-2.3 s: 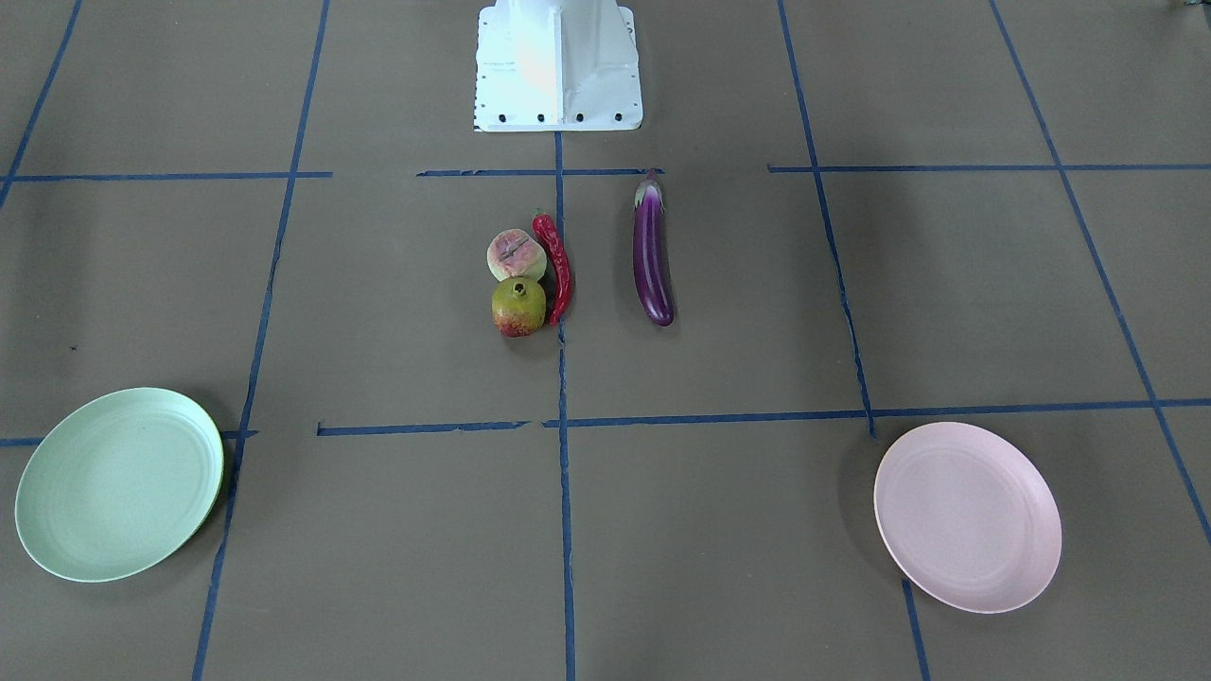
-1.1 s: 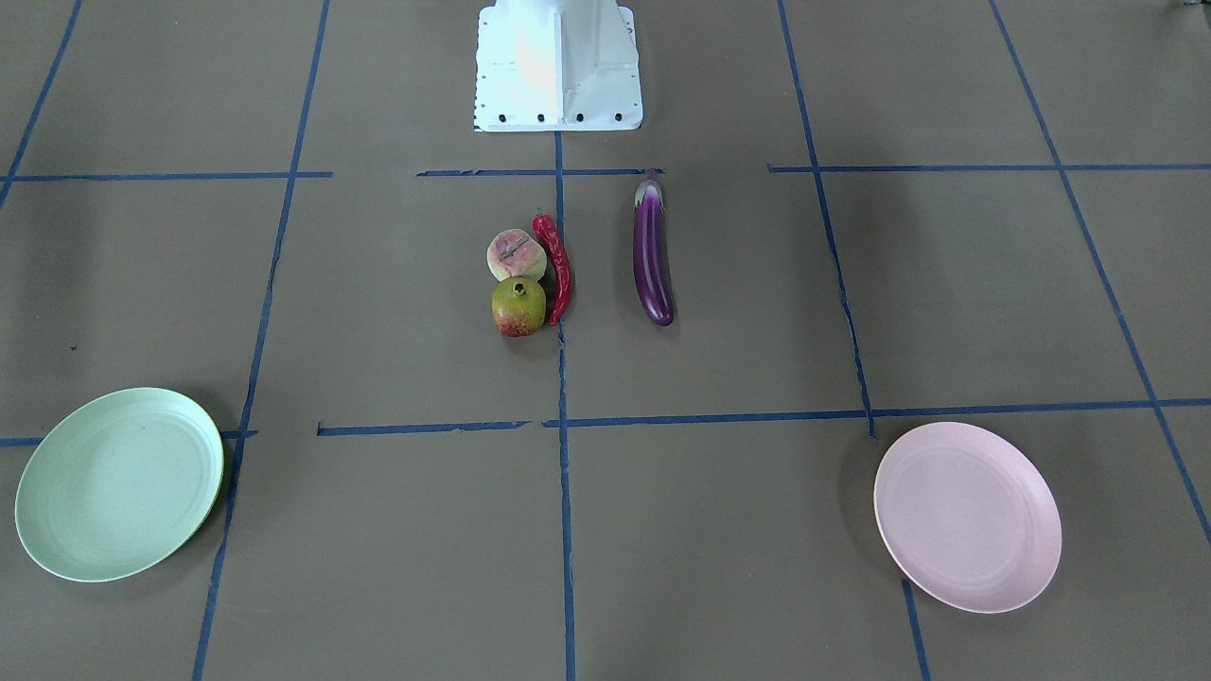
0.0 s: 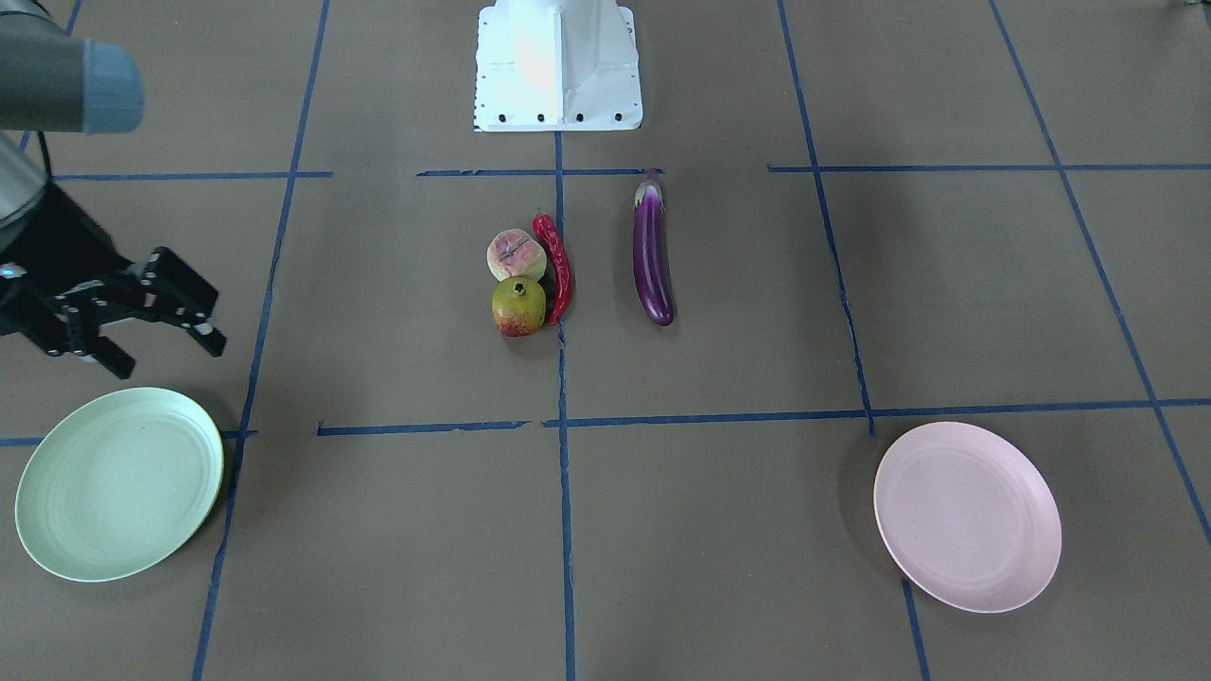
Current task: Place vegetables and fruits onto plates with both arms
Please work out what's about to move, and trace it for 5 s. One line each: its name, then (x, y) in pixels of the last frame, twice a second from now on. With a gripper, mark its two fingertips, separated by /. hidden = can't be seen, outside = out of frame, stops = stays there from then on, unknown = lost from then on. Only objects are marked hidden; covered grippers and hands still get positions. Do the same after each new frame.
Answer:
green-red pomegranate: (518, 306) (518, 306) (518, 306) (518, 306) (518, 306) (518, 306) (518, 306) (504, 318) (473, 344) (404, 370) (170, 397)
robot's right gripper: (212, 352)/(126, 373) (428, 311)/(345, 321) (519, 308)/(440, 309) (545, 321)/(472, 319) (546, 320)/(477, 318) (548, 318)/(479, 316) (555, 314)/(487, 313) (553, 313)/(489, 312) (545, 320)/(492, 320) (446, 383)/(384, 386) (176, 403)/(102, 423)

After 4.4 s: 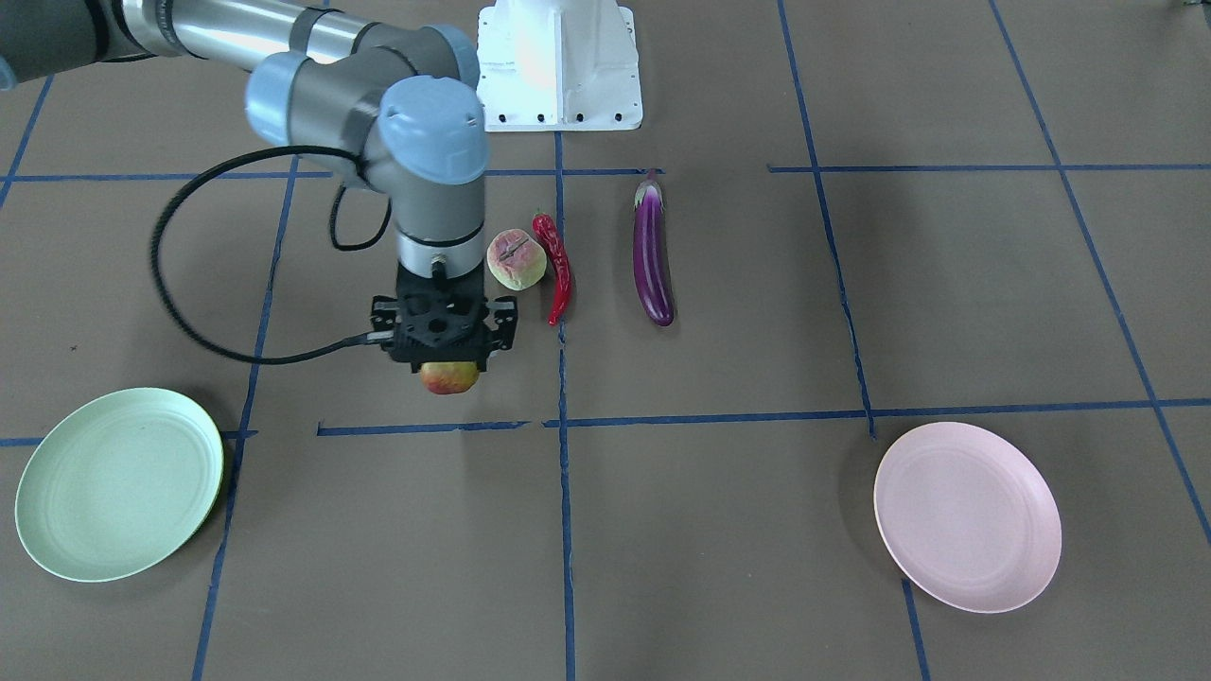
green-red pomegranate: (448, 365) (214, 392) (53, 414) (66, 426) (85, 423) (104, 418) stops
robot's right gripper: (478, 368)/(418, 369) (228, 405)/(155, 421) (73, 409)/(3, 433) (95, 422)/(33, 447) (130, 416)/(71, 441) (154, 417)/(73, 451) (319, 347)/(232, 368) (500, 271)/(427, 277) (534, 247)/(468, 251) (537, 251)/(472, 254) (548, 256)/(483, 259)

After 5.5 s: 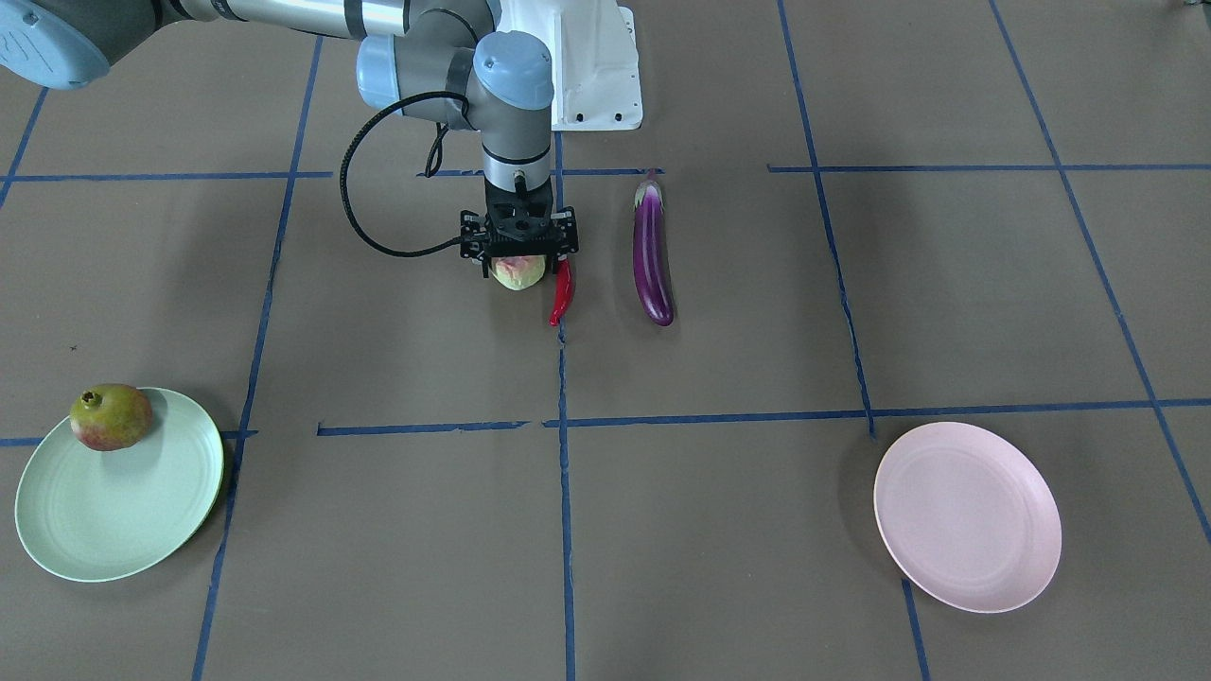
pale pink peach: (517, 259) (514, 253) (436, 314) (310, 417) (226, 470) (155, 515) stops
robot's left gripper: outside outside outside outside outside outside outside outside outside/(1197, 274) (1090, 321)/(1016, 303) (813, 283)/(746, 265)
robot's right gripper: (552, 272)/(489, 275) (545, 267)/(492, 269) (506, 307)/(447, 310) (332, 444)/(261, 457) (198, 512)/(127, 533) (194, 508)/(107, 534) (66, 485)/outside outside outside stops

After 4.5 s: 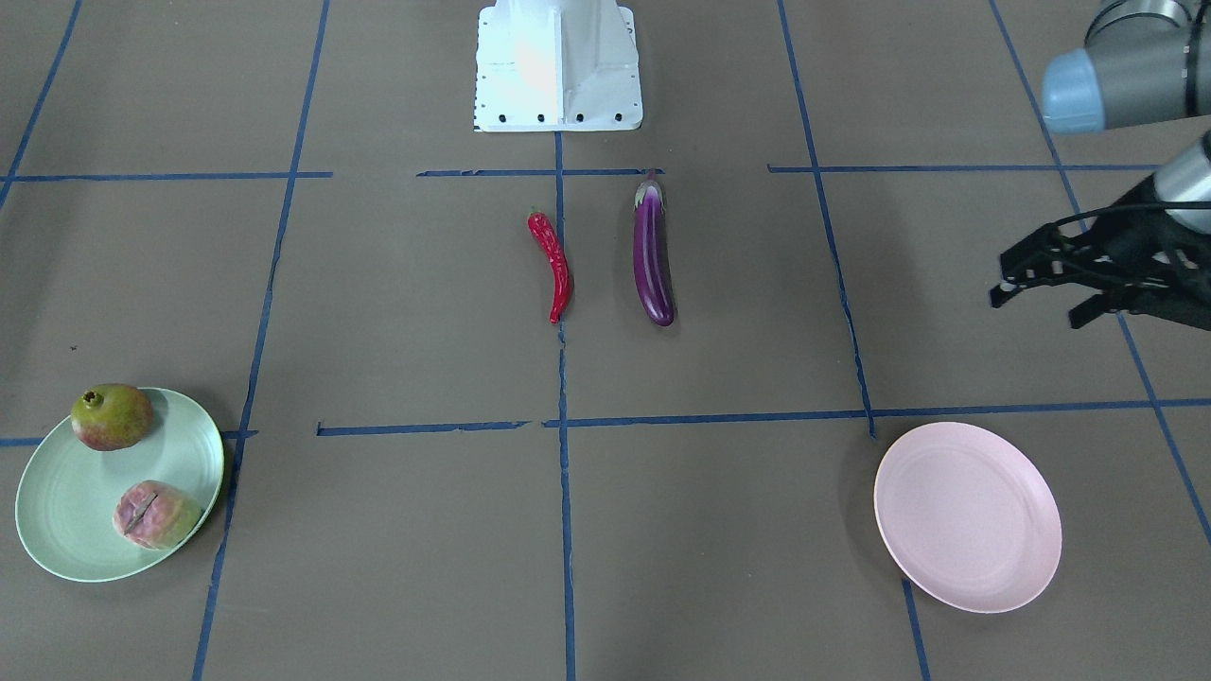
purple eggplant: (651, 252) (651, 252) (651, 252) (661, 260) (722, 314) (784, 368) (854, 422) (926, 476) (974, 513) stops
robot's left gripper: (1064, 322)/(990, 302) (794, 279)/(727, 262) (675, 239)/(614, 231) (666, 241)/(624, 237) (666, 255)/(644, 253) (763, 341)/(741, 343) (952, 453)/(928, 456) (1003, 489)/(950, 494) (936, 455)/(863, 458) (761, 357)/(694, 362) (652, 279)/(587, 285)

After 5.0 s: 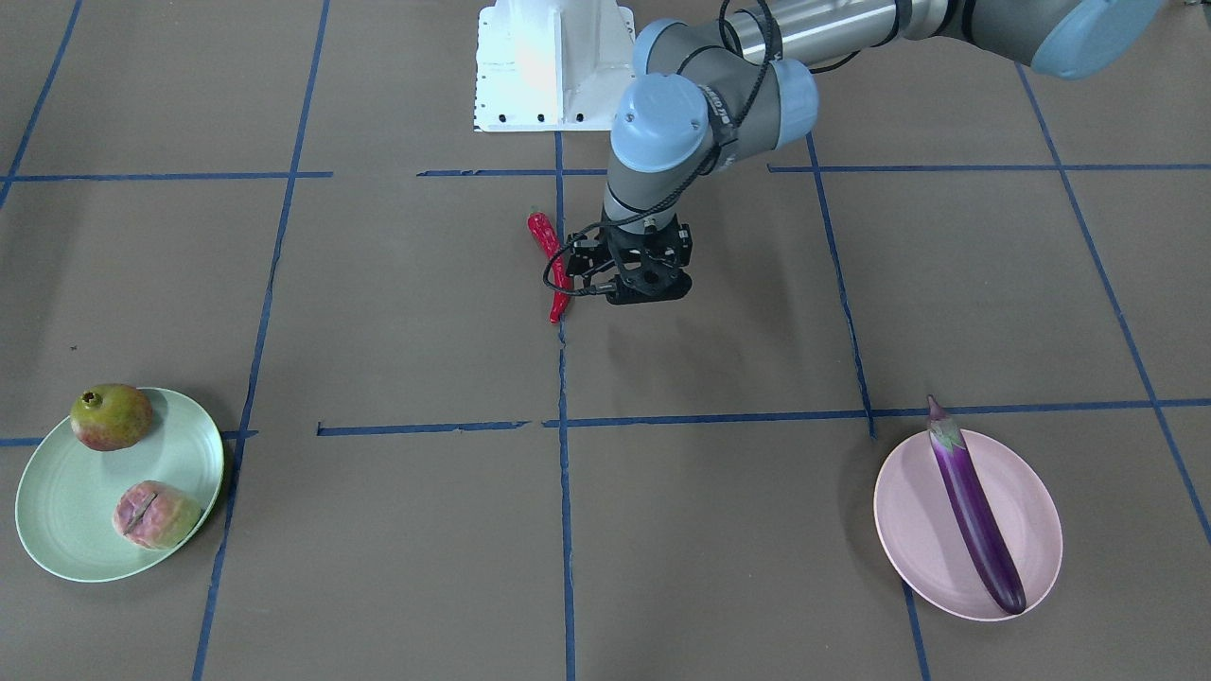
red chili pepper: (556, 265) (556, 265) (556, 265) (574, 287) (686, 359) (840, 453) (908, 500) (944, 526) stops
robot's left gripper: (655, 282)/(590, 288) (601, 251)/(539, 259) (574, 253)/(534, 260) (574, 267)/(561, 270) (661, 346)/(646, 350) (868, 440)/(851, 444) (975, 502)/(951, 506) (1016, 496)/(939, 498) (1191, 452)/(1109, 437) outside outside

